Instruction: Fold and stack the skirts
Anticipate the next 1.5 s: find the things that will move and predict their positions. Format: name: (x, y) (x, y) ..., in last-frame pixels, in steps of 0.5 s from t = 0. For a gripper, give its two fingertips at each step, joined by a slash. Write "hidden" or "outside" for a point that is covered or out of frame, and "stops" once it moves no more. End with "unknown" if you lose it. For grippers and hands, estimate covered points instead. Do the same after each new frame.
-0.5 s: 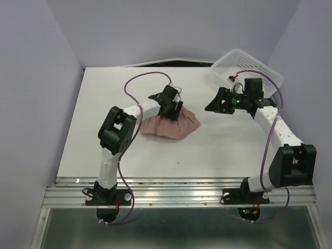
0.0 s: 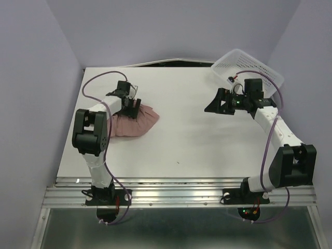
folded pink skirt: (130, 121) (108, 124) (99, 125) (99, 125)
robot's left gripper: (119, 114)/(133, 118) (89, 117)/(104, 121) (86, 93)/(102, 100) (124, 83)/(140, 91)

